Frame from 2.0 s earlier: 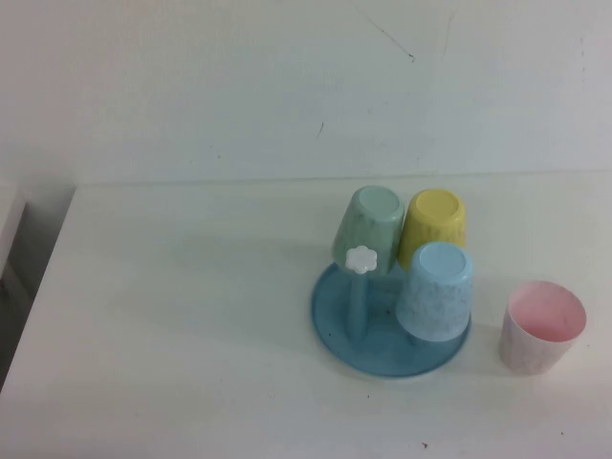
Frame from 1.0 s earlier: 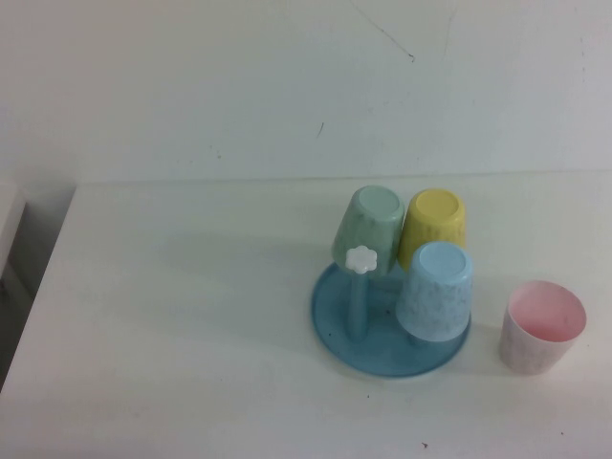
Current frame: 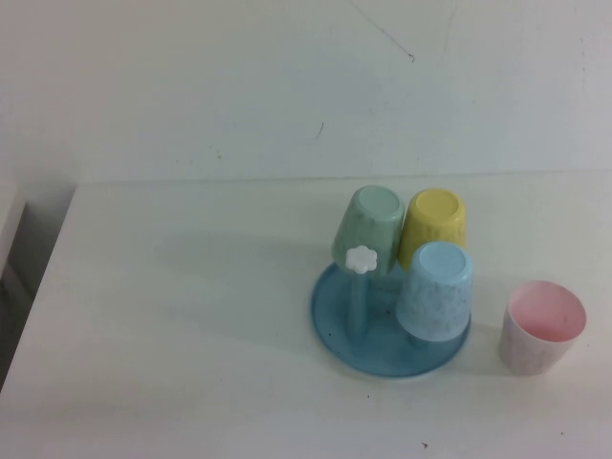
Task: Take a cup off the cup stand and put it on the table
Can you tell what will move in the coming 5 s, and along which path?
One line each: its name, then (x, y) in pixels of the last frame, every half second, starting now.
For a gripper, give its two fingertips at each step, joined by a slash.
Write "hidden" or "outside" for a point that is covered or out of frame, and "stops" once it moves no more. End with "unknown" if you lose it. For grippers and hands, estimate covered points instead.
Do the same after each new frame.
green cup: (368, 231) (368, 231) (368, 231) (368, 231) (368, 231) (368, 231) (367, 230) (365, 229) (412, 190) (532, 92) hidden
robot's left gripper: outside outside outside (87, 255)/(88, 255) (291, 181)/(291, 181) (353, 162)/(393, 195) (360, 172)/(407, 213) (362, 198)/(398, 230) (352, 156)/(390, 191) (412, 22)/(476, 45) outside

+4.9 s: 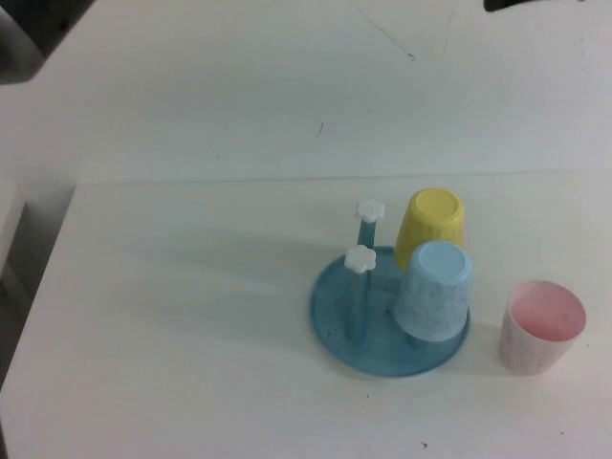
green cup: hidden hidden hidden hidden (602, 176) (588, 210) (574, 245) (567, 258) stops
robot's left gripper: outside outside outside (533, 70)/(535, 70) (257, 282)/(257, 282) (206, 388)/(207, 388) (214, 373)/(215, 373) (88, 252)/(88, 252) (3, 367)/(3, 368) (62, 387)/(63, 387) (62, 386)/(63, 386)
robot's right gripper: outside outside outside outside (608, 168)/(610, 168) (558, 251)/(559, 251) (546, 264)/(560, 256) outside outside outside outside

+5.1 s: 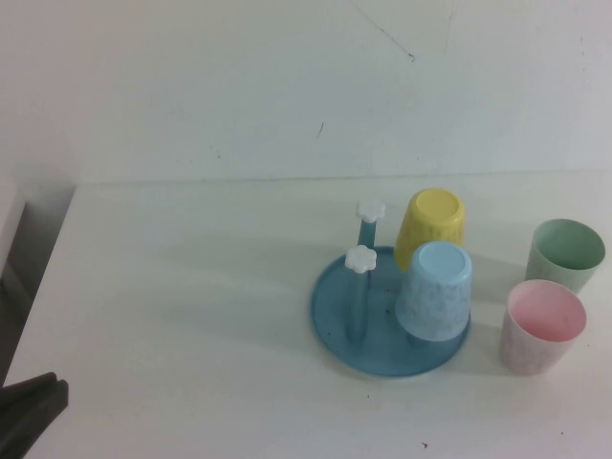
robot's left gripper: (62, 386)/(63, 386) (43, 382)/(43, 382) outside outside outside outside outside outside outside stops

